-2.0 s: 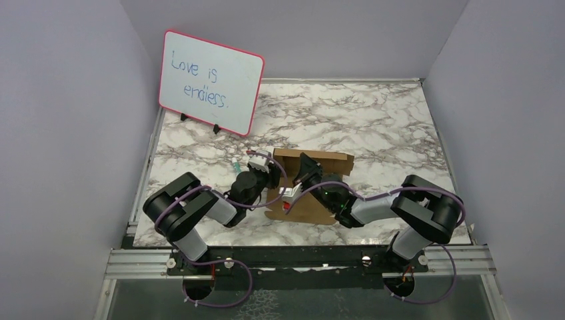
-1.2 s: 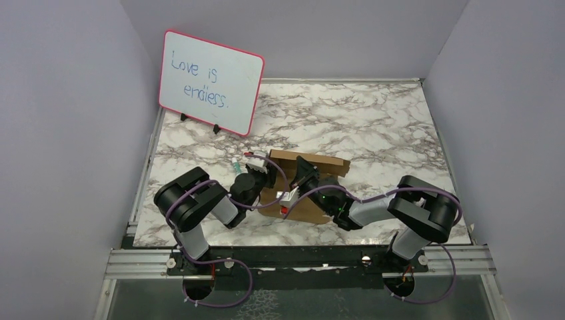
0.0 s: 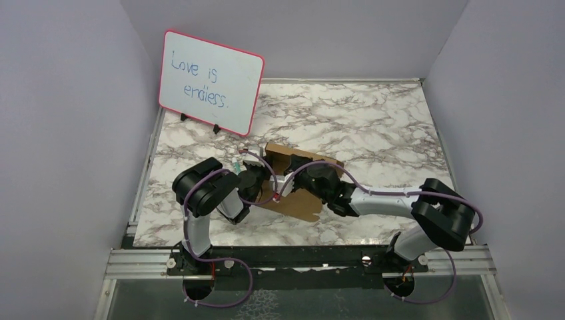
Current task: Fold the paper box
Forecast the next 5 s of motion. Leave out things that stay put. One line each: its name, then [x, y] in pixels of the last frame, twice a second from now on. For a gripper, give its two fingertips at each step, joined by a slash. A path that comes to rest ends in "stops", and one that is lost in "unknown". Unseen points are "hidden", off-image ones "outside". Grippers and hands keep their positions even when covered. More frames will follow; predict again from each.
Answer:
robot's right gripper: [290, 157]/[290, 155] [293, 162]/[293, 159] [296, 135]/[308, 116] [306, 141]/[319, 130] [319, 154]/[331, 158] [319, 159]/[323, 168] [320, 153]/[321, 159] [320, 155]/[320, 155] stops

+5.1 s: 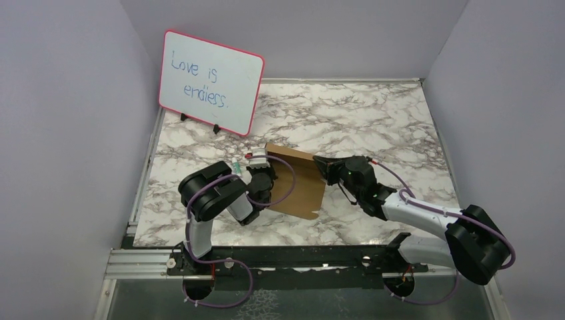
robot's left gripper: [264, 156]/[268, 155] [258, 158]/[266, 158] [254, 157]/[264, 157] [262, 158]/[264, 158] [256, 163]/[265, 163] [249, 167]/[266, 168] [254, 151]/[272, 154] [263, 151]/[272, 152] [263, 152]/[270, 153] [268, 150]/[270, 151] [267, 149]/[270, 149]

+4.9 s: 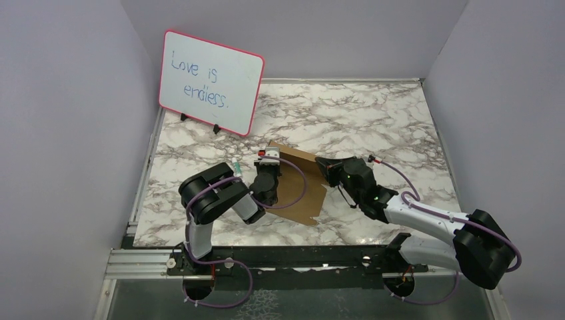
robot's left gripper: [268, 149]/[270, 149] [261, 150]/[271, 150] [252, 159]/[269, 159] [254, 162]/[272, 165] [262, 159]/[273, 160] [264, 157]/[270, 157] [263, 155]/[269, 155] [253, 162]/[266, 162] [247, 161]/[268, 161] [234, 155]/[254, 151] [245, 144]/[263, 139]
robot's right gripper: [317, 159]/[317, 159] [316, 160]/[316, 160] [316, 159]/[316, 159] [316, 159]/[316, 159] [316, 159]/[316, 159] [316, 159]/[316, 159] [315, 160]/[315, 160] [316, 158]/[317, 163] [316, 152]/[323, 164] [319, 159]/[341, 159] [338, 156]/[356, 154]

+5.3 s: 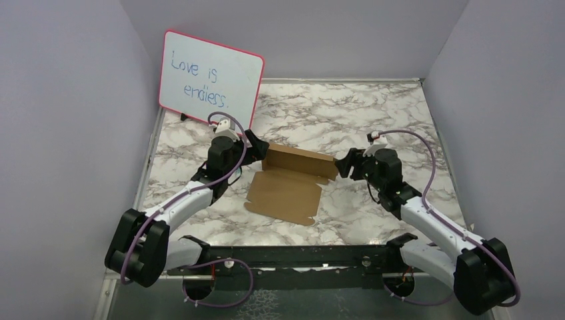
brown cardboard box: [290, 184] [290, 184] [289, 184] [291, 185] [295, 187] [296, 187] [296, 186] [291, 177] [283, 166] stops
robot's left gripper: [249, 147]/[268, 143] [252, 148]/[269, 145] [255, 149]/[269, 146] [262, 150]/[273, 149] [267, 154]/[277, 153] [256, 154]/[271, 153] [257, 155]/[276, 157] [280, 168]/[297, 175] [294, 174]/[311, 184] [302, 170]/[318, 184] [302, 168]/[316, 179]
robot's right gripper: [337, 161]/[351, 161] [337, 157]/[350, 156] [330, 157]/[342, 157] [328, 160]/[340, 160] [325, 158]/[342, 158] [328, 157]/[344, 156] [328, 162]/[343, 160] [329, 161]/[334, 159] [329, 165]/[329, 165] stops

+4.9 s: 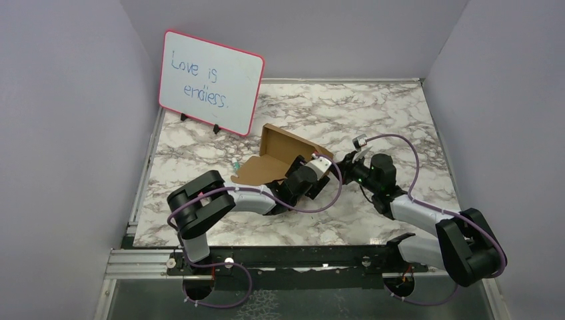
brown cardboard box: [282, 165] [283, 159] [279, 159] [275, 158] [274, 156] [274, 156] [279, 160] [286, 166] stops
small green and white marker: [237, 166] [237, 166] [230, 169] [217, 173] [209, 175] [207, 176] [207, 176] [207, 176] [207, 176] [207, 176] hidden
robot's left gripper: [302, 169]/[317, 181] [302, 166]/[313, 173] [293, 162]/[306, 166] [289, 167]/[304, 173] [276, 157]/[293, 161] [275, 165]/[291, 168] [279, 167]/[294, 167] [285, 173]/[299, 173] [278, 169]/[294, 170] [275, 163]/[291, 166] [274, 165]/[290, 168]
robot's right gripper: [329, 165]/[329, 165] [328, 165]/[328, 165] [327, 167]/[327, 167] [329, 163]/[334, 160] [324, 170]/[332, 165] [317, 169]/[329, 161] [317, 170]/[329, 166] [313, 158]/[320, 155] [317, 152]/[326, 147] [321, 154]/[333, 147] [312, 151]/[318, 146]

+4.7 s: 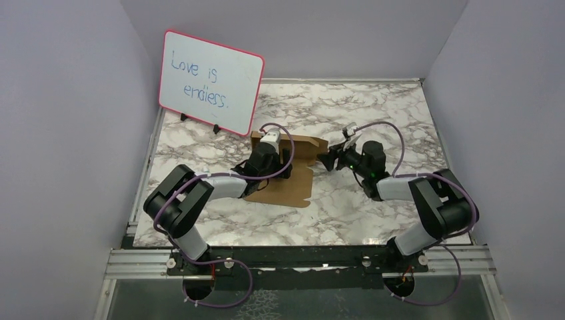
brown cardboard box: [285, 169] [285, 169] [286, 168] [287, 165] [287, 164] [285, 164] [282, 159] [279, 157] [277, 157] stops
robot's left gripper: [274, 163]/[291, 166] [274, 165]/[290, 168] [277, 166]/[292, 168] [284, 170]/[299, 172] [293, 155]/[310, 155] [305, 150]/[322, 150] [301, 147]/[312, 148] [296, 149]/[310, 152] [284, 164]/[302, 171] [292, 165]/[309, 175] [292, 161]/[305, 167]
robot's right gripper: [318, 154]/[329, 147] [310, 152]/[314, 148] [314, 152]/[315, 151] [316, 153]/[318, 152] [317, 154]/[318, 153] [316, 154]/[317, 153] [315, 156]/[316, 155] [312, 158]/[313, 157] stops

